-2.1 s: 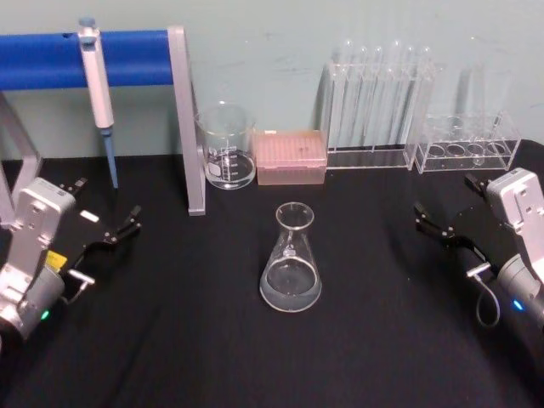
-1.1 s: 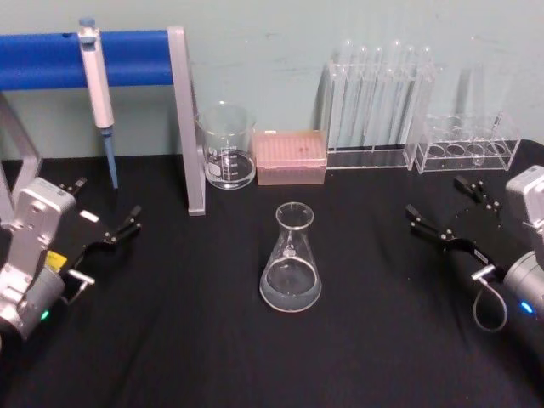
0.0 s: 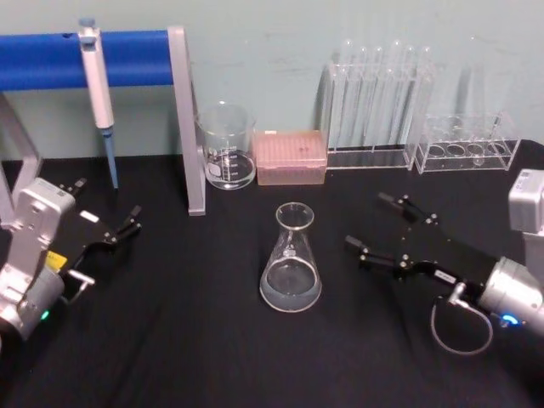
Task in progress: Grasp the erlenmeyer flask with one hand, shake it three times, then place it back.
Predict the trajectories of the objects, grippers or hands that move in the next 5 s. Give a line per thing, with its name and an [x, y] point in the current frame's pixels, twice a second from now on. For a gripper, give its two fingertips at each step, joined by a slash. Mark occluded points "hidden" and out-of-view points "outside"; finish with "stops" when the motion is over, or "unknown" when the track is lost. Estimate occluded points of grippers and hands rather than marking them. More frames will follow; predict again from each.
glass erlenmeyer flask: [291, 263] [291, 263] [291, 263] [291, 263] [291, 263] [291, 263] [291, 263] [291, 263] [292, 262] [313, 213] [343, 187]
robot's right gripper: [350, 241]/[381, 201] [316, 253]/[342, 212] [292, 256]/[314, 216] [280, 251]/[302, 212] [279, 250]/[302, 211] [279, 249]/[302, 211] [280, 244]/[298, 214] [285, 237]/[295, 220] [286, 236]/[296, 219] [312, 180]/[327, 166] [360, 121]/[382, 111]

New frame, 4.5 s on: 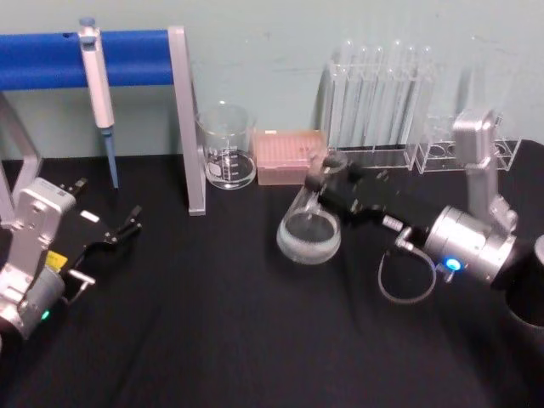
glass erlenmeyer flask: [313, 213] [343, 187] [374, 161] [346, 166] [271, 200] [263, 200] [338, 161] [394, 144] [356, 160] [274, 191] [287, 184]
robot's right gripper: [312, 180]/[327, 166] [360, 121]/[382, 111] [382, 120]/[406, 112] [342, 132]/[364, 120] [250, 177]/[267, 158] [242, 179]/[257, 159] [341, 122]/[362, 110] [431, 107]/[455, 99] [351, 124]/[372, 114] [259, 164]/[275, 148] [279, 151]/[297, 135]

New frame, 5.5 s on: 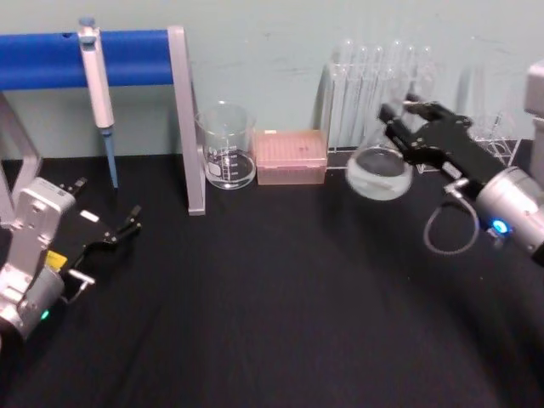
glass erlenmeyer flask: [384, 146] [369, 155] [306, 189] [287, 205] [289, 213] [298, 235] [305, 247] [304, 254] [303, 259] stops
robot's right gripper: [391, 112]/[413, 103] [385, 117]/[406, 108] [293, 159]/[310, 145] [282, 173]/[299, 157] [284, 183]/[300, 167] [292, 205]/[306, 188] [298, 218]/[312, 202] [297, 227]/[309, 211] [296, 234]/[308, 217] stops

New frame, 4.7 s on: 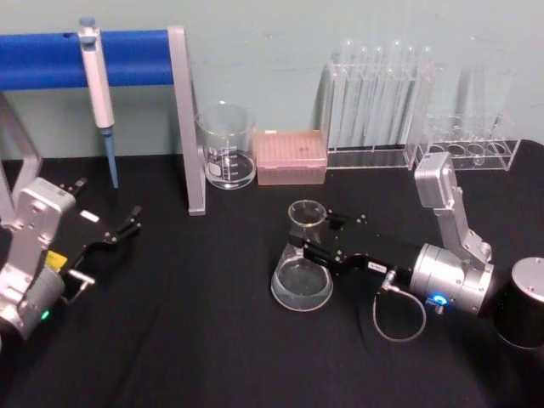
robot's right gripper: [296, 235]/[308, 218] [296, 235]/[309, 219] [296, 235]/[309, 219] [295, 238]/[310, 218] [290, 247]/[316, 211] [289, 246]/[317, 210] [296, 251]/[323, 214] [334, 263]/[361, 227] [364, 214]/[398, 184] [382, 149]/[427, 128] [383, 178]/[429, 160]

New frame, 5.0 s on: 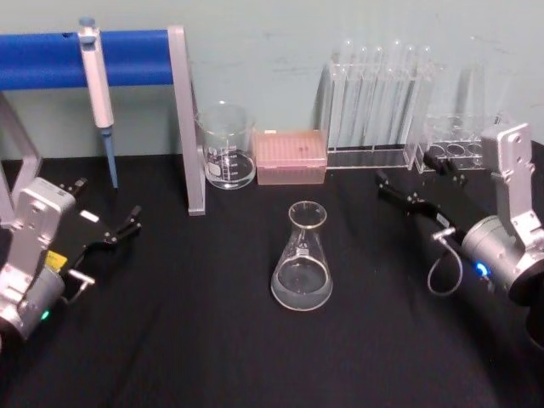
robot's right gripper: [383, 178]/[429, 160] [379, 200]/[424, 183] stops

